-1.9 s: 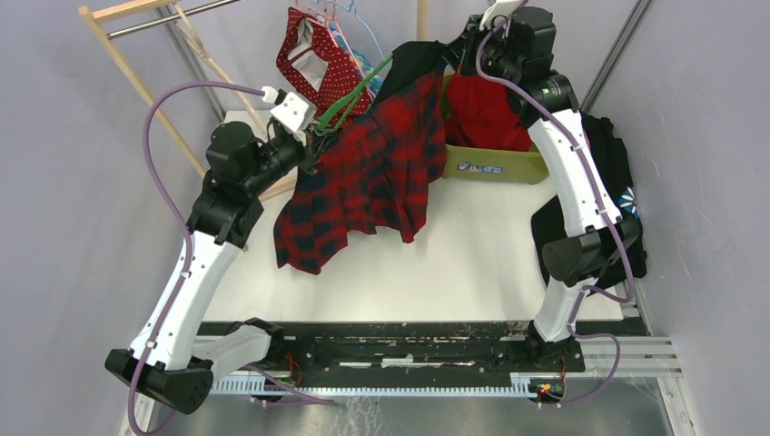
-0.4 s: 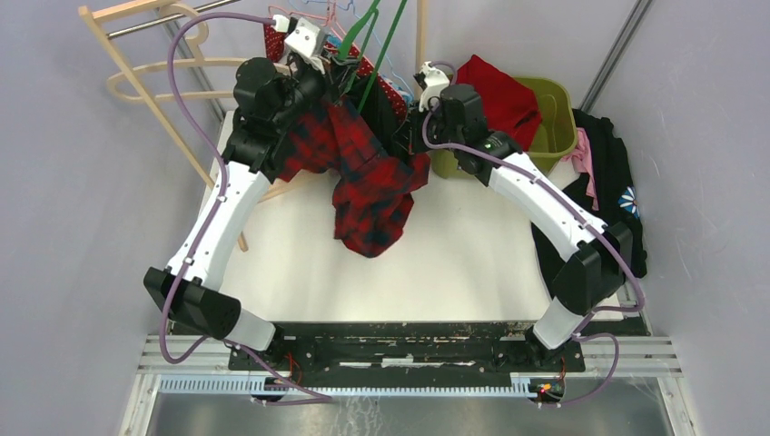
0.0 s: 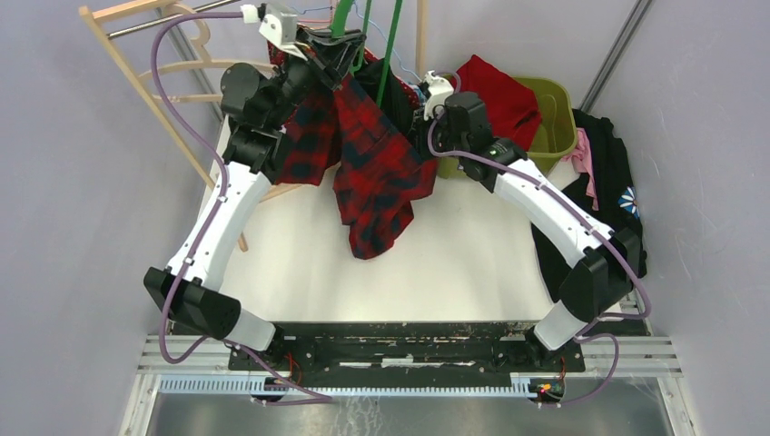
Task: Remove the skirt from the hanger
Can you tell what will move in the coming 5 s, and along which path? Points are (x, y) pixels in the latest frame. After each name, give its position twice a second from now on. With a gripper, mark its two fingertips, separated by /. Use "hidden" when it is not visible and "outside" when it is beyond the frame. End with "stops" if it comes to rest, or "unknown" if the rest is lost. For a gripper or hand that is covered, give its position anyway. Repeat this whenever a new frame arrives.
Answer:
red plaid skirt: (361, 154) (356, 175) (354, 159) (371, 172) (455, 196) (515, 177) (518, 122) (499, 131) stops
green hanger: (371, 42) (367, 58) (359, 31) (339, 16) (308, 19) (310, 40) (352, 82) (362, 106) (372, 115) (373, 118) (372, 121)
red polka-dot garment: (339, 82) (337, 78) (335, 78) hidden hidden (350, 101) (347, 98) (342, 95) stops
robot's left gripper: (363, 32)/(364, 32) (360, 55)/(360, 55) (342, 15)/(343, 16) outside outside (312, 26)/(313, 27) (331, 107)/(332, 108) (341, 122)/(342, 123) (355, 126)/(356, 126) (355, 128)/(355, 128) (353, 132)/(354, 132)
robot's right gripper: (399, 146)/(399, 146) (380, 160)/(380, 160) (406, 140)/(406, 140) (412, 161)/(412, 161) (525, 109)/(525, 109) (559, 19)/(559, 19) outside (533, 23)/(533, 23) (503, 114)/(503, 114) (484, 137)/(489, 138) (515, 107)/(541, 113)

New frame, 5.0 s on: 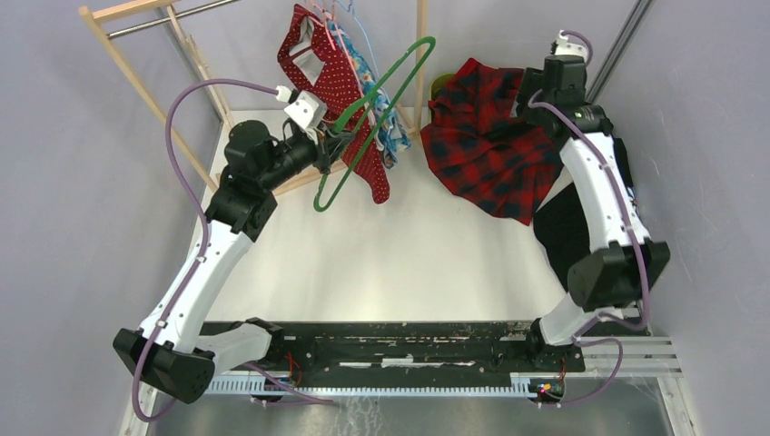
red plaid skirt: (499, 136) (499, 136) (499, 136) (499, 136) (499, 136) (499, 136) (499, 135) (500, 133) (503, 119) (511, 84) (500, 93)
green hanger: (372, 122) (369, 130) (367, 136) (366, 135) (366, 135) (366, 135) (366, 137) (366, 139) stops
robot's left gripper: (354, 133)/(354, 134) (352, 144)/(352, 145) (349, 148)/(350, 148) (348, 147)/(349, 148) (348, 147)/(349, 148) (348, 147)/(349, 148) (348, 149)/(349, 149) (350, 149)/(350, 150) (353, 150)/(354, 150) stops
robot's right gripper: (521, 107)/(548, 113) (557, 149)/(584, 157) (551, 160)/(571, 169) (566, 151)/(566, 151) (563, 43)/(568, 47) (549, 137)/(568, 149) (553, 150)/(574, 168) (554, 154)/(554, 154) (573, 108)/(573, 108) outside (476, 133)/(476, 133)

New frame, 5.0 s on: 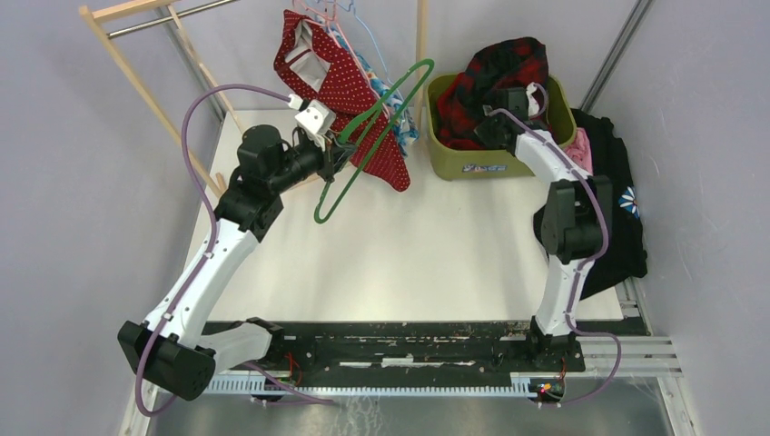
red plaid skirt: (499, 94) (511, 111) (508, 115) stops
green hanger: (372, 139) (373, 141) (367, 142) (349, 142) (279, 134) (257, 121) (267, 79) (266, 53) (268, 45) (268, 42) (278, 37)
olive green bin: (501, 128) (508, 144) stops
red polka-dot garment: (343, 95) (342, 95) (342, 95) (338, 96) (322, 101) stops
robot's left gripper: (355, 146)/(356, 147) (357, 147)/(357, 148) (356, 147)/(356, 148) (340, 151)/(341, 152) (265, 158)/(266, 159) (256, 132)/(257, 132) (265, 83)/(266, 83) (267, 51)/(268, 51) (262, 44)/(263, 44) (264, 35)/(265, 35) (272, 26)/(273, 26)
robot's right gripper: (478, 135)/(478, 135) (512, 156)/(513, 157) (503, 115)/(525, 120) (528, 39)/(554, 46) (500, 55)/(522, 62) (503, 51)/(525, 58) (519, 38)/(540, 48) (513, 46)/(532, 57) (526, 44)/(544, 55) stops

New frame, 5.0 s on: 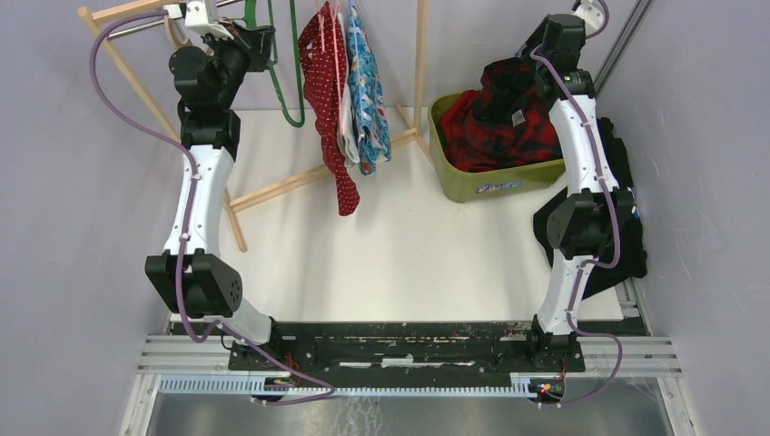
green hanger: (279, 36) (271, 47) (276, 65) (291, 92) (307, 111) (317, 123) (339, 141) (366, 179) (379, 206) (390, 211) (397, 214)
red polka-dot garment: (326, 101) (327, 100) (330, 99) (338, 102) (347, 103) (351, 100) (348, 97) (358, 96) stops
robot's left gripper: (273, 27)/(273, 27) (257, 34)/(258, 34) (269, 70)/(269, 69) (291, 93)/(292, 93) (294, 115)/(295, 116) (301, 125)/(302, 126) (316, 143)/(317, 144) (346, 181)/(347, 182) (366, 211)/(366, 212) (389, 196)/(389, 197) (388, 209)/(388, 210)
robot's right gripper: (527, 46)/(543, 57) (529, 46)/(544, 57) (534, 45)/(549, 56) (533, 46)/(548, 57) (526, 51)/(541, 61) (513, 45)/(528, 52) (453, 49)/(466, 50) (444, 94)/(457, 87) (411, 159)/(419, 149) (405, 205)/(412, 191) (416, 190)/(425, 172)

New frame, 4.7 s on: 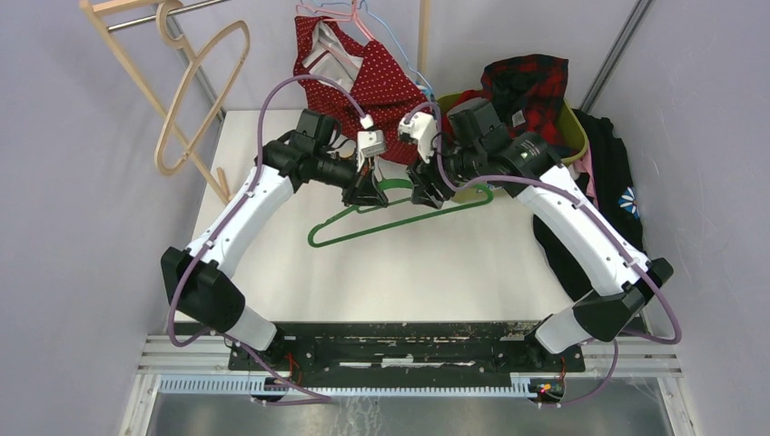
green hanger: (397, 212) (397, 217) (396, 214) (390, 203) (388, 191) (397, 192) (401, 195) (409, 189) (426, 131) (439, 63) (434, 44)
robot's left gripper: (389, 204)/(389, 205) (388, 209)/(388, 209) (387, 206)/(387, 207) (379, 189)/(379, 190) (353, 146)/(368, 170) (343, 109)/(370, 141) (335, 98)/(365, 128) (352, 125)/(374, 164) (349, 148)/(370, 185) stops
robot's right gripper: (411, 200)/(420, 183) (413, 194)/(422, 176) (402, 206)/(407, 196) (399, 193)/(399, 193) (396, 184)/(396, 184) (402, 190)/(402, 190) (402, 191)/(402, 191) (414, 187)/(414, 187) (437, 130)/(437, 130) (464, 73)/(464, 73) (451, 48)/(451, 48)

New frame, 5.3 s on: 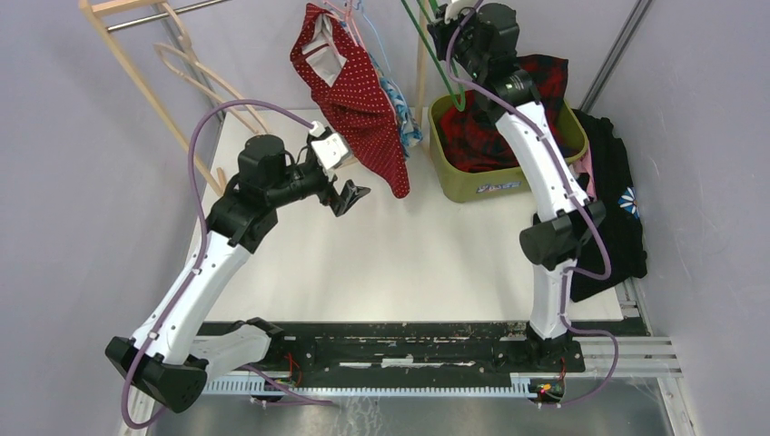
green hanger: (431, 30) (412, 30) (410, 30) (415, 30) (418, 30) (421, 30) (425, 29) (417, 29) (401, 32) (392, 36) (393, 39)
wooden clothes rack: (266, 90) (266, 90) (266, 90) (266, 90) (266, 90) (266, 91) (264, 97) (261, 102) stops
red polka-dot garment: (351, 95) (355, 95) (353, 94) (352, 93) (352, 92) (347, 95) (345, 96) (344, 103) (351, 108) (355, 111) (356, 112)
robot's left gripper: (349, 154)/(370, 189) (344, 151)/(367, 182) (343, 153)/(343, 153) (327, 127)/(327, 127) (330, 141)/(330, 141) (332, 156)/(332, 156) (336, 161)/(336, 161) (337, 171)/(337, 171) (337, 179)/(337, 179) (338, 178)/(338, 178) (327, 178)/(343, 178)
robot's right gripper: (427, 25)/(427, 25) (407, 39)/(407, 39) (411, 36)/(411, 36) (416, 32)/(416, 32) (419, 34)/(419, 34) (422, 36)/(422, 36) (426, 33)/(426, 33) (415, 34)/(415, 34) (395, 40)/(395, 40) (392, 49)/(392, 49) (396, 36)/(396, 36)

